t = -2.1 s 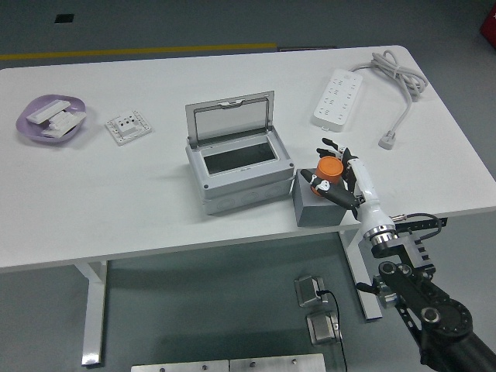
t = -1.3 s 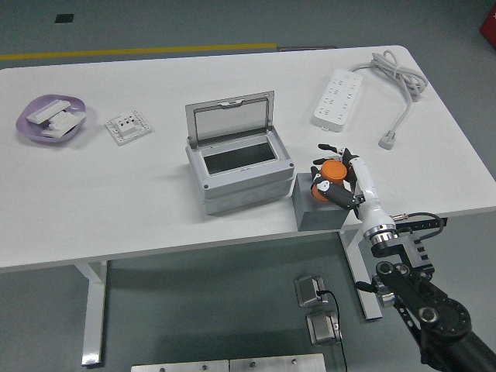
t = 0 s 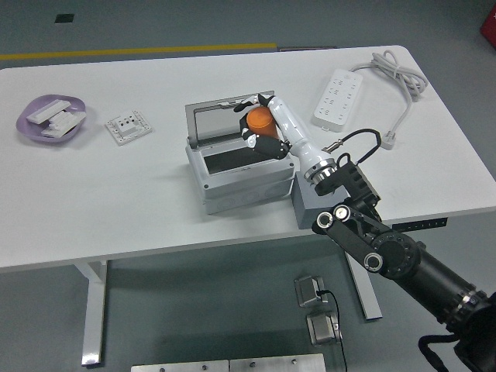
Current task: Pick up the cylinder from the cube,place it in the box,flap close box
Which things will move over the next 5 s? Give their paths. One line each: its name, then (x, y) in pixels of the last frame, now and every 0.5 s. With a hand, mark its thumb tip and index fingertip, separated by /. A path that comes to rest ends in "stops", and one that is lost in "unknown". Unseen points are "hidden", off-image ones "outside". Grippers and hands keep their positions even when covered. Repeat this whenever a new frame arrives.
orange cylinder: (261, 127) (248, 129) (248, 138) (249, 144) (249, 153) (251, 155) (252, 154) (252, 154) (237, 158) (226, 161) (222, 162)
white and black robot hand: (243, 129)/(235, 110) (234, 147)/(217, 122) (235, 158)/(217, 132) (235, 163)/(213, 131) (232, 169)/(214, 126) (219, 171)/(204, 125) (224, 170)/(212, 124) (233, 160)/(221, 113) (232, 139)/(226, 93) (237, 121)/(239, 80) (247, 109)/(255, 74)
human hand: outside outside outside outside (213, 82)/(226, 95) (217, 101)/(231, 115) (267, 121)/(280, 136) (281, 144)/(284, 164) (287, 131)/(288, 151) (328, 82)/(334, 96) (377, 23)/(384, 30)

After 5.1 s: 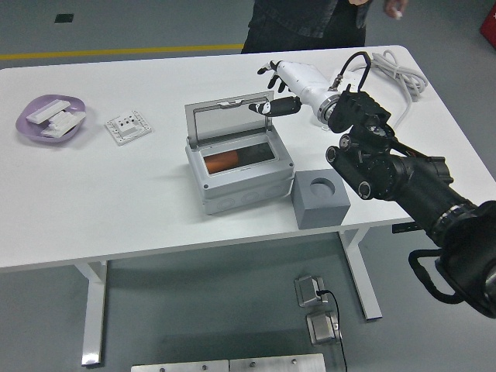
transparent hinged box flap: (230, 119) (230, 119) (230, 119) (231, 123) (232, 129) (233, 137) (234, 144) (235, 150) stops
white and black robot hand: (250, 107)/(258, 73) (248, 107)/(257, 73) (235, 118)/(242, 82) (219, 131)/(223, 93) (215, 147)/(216, 106) (220, 159)/(221, 118) (229, 161)/(230, 120) (242, 151)/(247, 111) (286, 121)/(303, 79) (382, 99)/(410, 62) (455, 92)/(488, 60)
human hand: (387, 12)/(394, 17) outside (331, 48)/(337, 60) (212, 95)/(218, 110) (209, 113)/(221, 129) (207, 110)/(221, 130) (176, 105)/(190, 119) (138, 102)/(147, 104) outside outside outside

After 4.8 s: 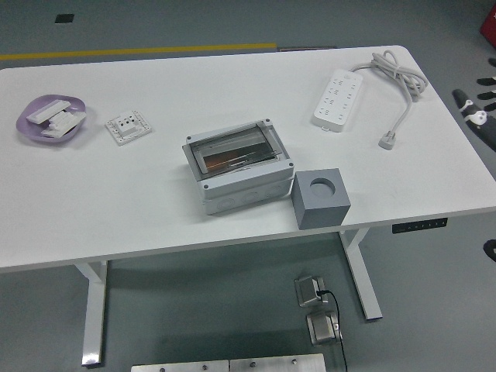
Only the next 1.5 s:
robot's right hand: (471, 85) outside outside outside

